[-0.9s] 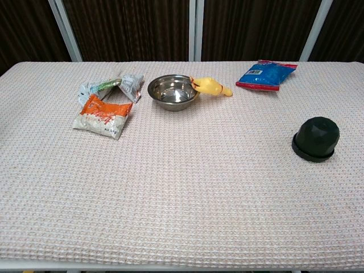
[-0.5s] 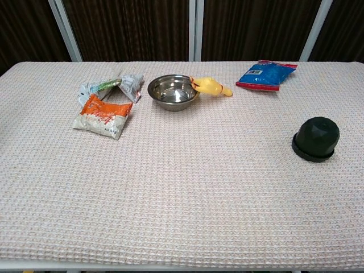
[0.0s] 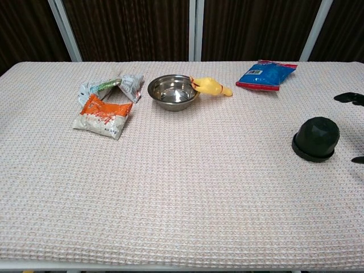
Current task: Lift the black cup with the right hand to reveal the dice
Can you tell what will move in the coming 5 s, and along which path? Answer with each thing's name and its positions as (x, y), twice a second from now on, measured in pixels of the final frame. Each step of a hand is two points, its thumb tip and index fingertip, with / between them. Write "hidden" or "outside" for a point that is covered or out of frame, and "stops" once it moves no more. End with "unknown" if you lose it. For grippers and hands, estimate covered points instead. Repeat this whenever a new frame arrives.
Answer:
black dice cup: (317, 137) (317, 137) (317, 136) (318, 133) (323, 98) (326, 78) (319, 78) (267, 96) (245, 113) (278, 108) (305, 122)
black round dice tray: (313, 146) (313, 146) (312, 146) (313, 144) (316, 107) (318, 87) (313, 88) (264, 106) (243, 123) (275, 117) (301, 131)
right robot hand: (351, 160)/(334, 98) (318, 161)/(301, 103) (314, 163)/(296, 106) (312, 160)/(296, 105) (313, 126)/(306, 73) (316, 107)/(312, 55) (312, 108)/(302, 57) (268, 126)/(248, 77) (246, 142)/(227, 94) (276, 135)/(261, 92) (301, 148)/(285, 111)

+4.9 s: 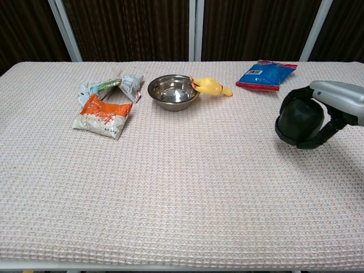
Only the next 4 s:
black dice cup: (300, 120) (324, 129) (317, 139) (316, 139) (316, 139) (315, 135) (334, 119) (355, 124) (359, 133)
black round dice tray: (296, 129) (318, 137) (312, 148) stops
right robot hand: (297, 146)/(281, 109) (319, 154)/(303, 118) (317, 160)/(293, 103) (320, 158)/(295, 100) (321, 155)/(297, 96) (319, 148)/(298, 90) (338, 131)/(322, 72) (359, 127)/(352, 68) outside

